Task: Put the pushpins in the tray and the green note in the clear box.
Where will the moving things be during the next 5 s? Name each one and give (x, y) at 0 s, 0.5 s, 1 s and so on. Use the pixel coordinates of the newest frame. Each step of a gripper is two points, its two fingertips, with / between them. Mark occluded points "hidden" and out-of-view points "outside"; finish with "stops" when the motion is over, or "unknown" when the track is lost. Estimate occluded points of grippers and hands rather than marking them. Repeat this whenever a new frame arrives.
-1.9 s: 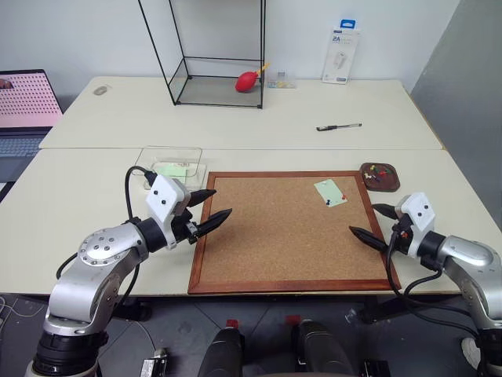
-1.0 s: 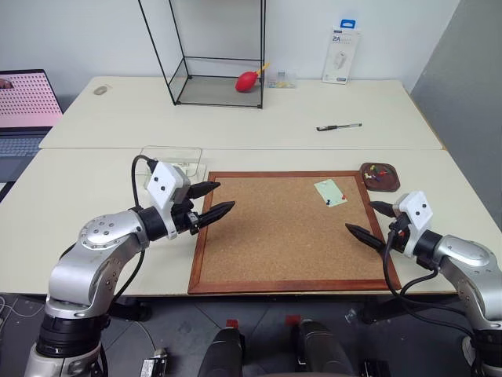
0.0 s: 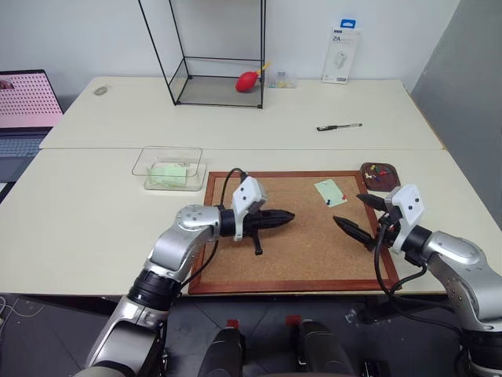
white pushpin: (325, 183) (325, 183) hidden hidden hidden hidden hidden hidden hidden (370, 167) (370, 167)
left gripper: (295, 217)/(294, 214) (294, 232)/(293, 229) stops
right gripper: (333, 217)/(356, 196) (325, 189)/(351, 173) (311, 181)/(330, 171) (318, 179)/(324, 175) (321, 181)/(323, 178) (319, 171)/(322, 169) (364, 169)/(366, 167) (365, 174)/(371, 170) (365, 180)/(376, 174) (355, 195)/(372, 184) (340, 201)/(350, 195)

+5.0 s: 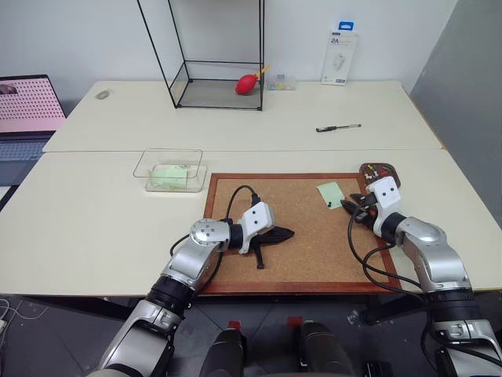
green note: (333, 195) (332, 195) (330, 195) (330, 195) (330, 195) (330, 195) (328, 194) (326, 193) (323, 186) (320, 180) (317, 176)
red pushpin: (345, 199) (344, 199) hidden hidden hidden (381, 173) (379, 172) (379, 172) hidden hidden (384, 173)
blue pushpin: (329, 204) (329, 204) (329, 204) (329, 204) (329, 204) (329, 204) (327, 203) (325, 201) (324, 190) (322, 180) (314, 184)
left gripper: (294, 234)/(293, 232) (294, 234)/(293, 232) (294, 234)/(293, 232) (294, 234)/(293, 232) (294, 234)/(293, 232) (293, 234)/(292, 232) (292, 234)/(292, 232) (291, 231)/(290, 229) (284, 218)/(282, 213) (278, 204)/(275, 198) (298, 189)/(281, 181)
right gripper: (340, 201)/(350, 195) (342, 199)/(346, 196) (349, 186)/(352, 183) (359, 185)/(363, 181) (366, 185)/(376, 175) (356, 187)/(372, 177) (320, 203)/(334, 194) (323, 201)/(327, 198) (322, 191)/(325, 188) (321, 181)/(323, 177) (312, 185)/(315, 181)

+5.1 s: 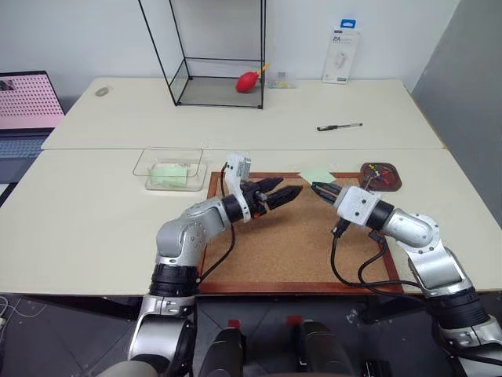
green note: (317, 176) (306, 189) (305, 187) (303, 185) (302, 185) (300, 186) (297, 189) (291, 200) (291, 201) (291, 200) (286, 194)
blue pushpin: (312, 185) (310, 181) (309, 178) (307, 174) (306, 172) (306, 169) (306, 162) (345, 149) hidden hidden hidden
left gripper: (303, 186)/(283, 178) (313, 173)/(304, 172) (313, 180)/(301, 177) (313, 187)/(298, 181) (313, 188)/(301, 183) (309, 185)/(304, 183) (302, 182)/(300, 181) (294, 182)/(292, 181) (293, 185)/(292, 183) (293, 183)/(291, 182) (291, 175)/(289, 174)
right gripper: (311, 186)/(313, 182) (308, 183)/(311, 179) (307, 179)/(309, 175) (305, 176)/(307, 171) (304, 174)/(306, 170) (304, 171)/(306, 167) (304, 163)/(307, 159) (344, 150)/(347, 147) (369, 181)/(371, 178) (368, 183)/(374, 175) (350, 167)/(375, 150)

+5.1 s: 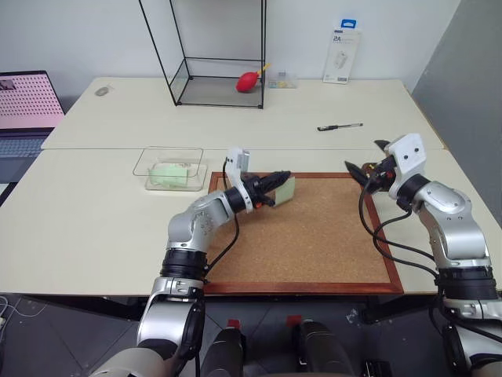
green note: (284, 192) (281, 208) (285, 243) (285, 242) (284, 240) (281, 231) (278, 222) (275, 222) (271, 222) (268, 221) (239, 196)
left gripper: (290, 173)/(288, 172) (268, 170)/(266, 168) (248, 201)/(247, 194) (246, 250)/(243, 228) (242, 249)/(239, 226) (255, 240)/(248, 214) (267, 231)/(257, 201) (276, 228)/(265, 207) (280, 225)/(271, 214) (277, 222)/(275, 220) (249, 196)/(247, 194)
right gripper: (344, 162)/(374, 141) (320, 192)/(341, 166) (308, 214)/(325, 185) (299, 243)/(313, 218) (288, 240)/(297, 223) (285, 225)/(290, 215) (282, 210)/(282, 207) (277, 209)/(278, 207) (273, 209)/(274, 207) (271, 213)/(275, 203) (271, 221)/(278, 196)

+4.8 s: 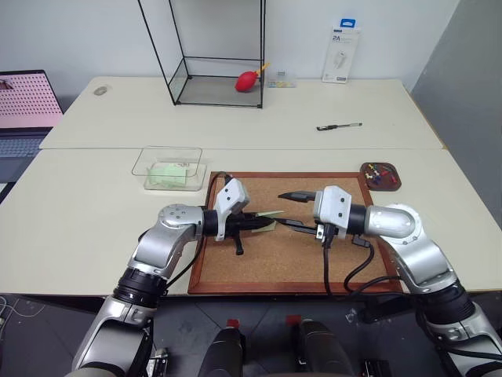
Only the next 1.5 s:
green note: (266, 221) (198, 158) (174, 157) (174, 165)
left gripper: (275, 221)/(272, 219) (211, 159)/(209, 157) (180, 152)/(173, 150) (170, 152)/(153, 145)
right gripper: (271, 218)/(278, 196) (272, 227)/(279, 195) (265, 220)/(274, 189) (263, 218)/(271, 186)

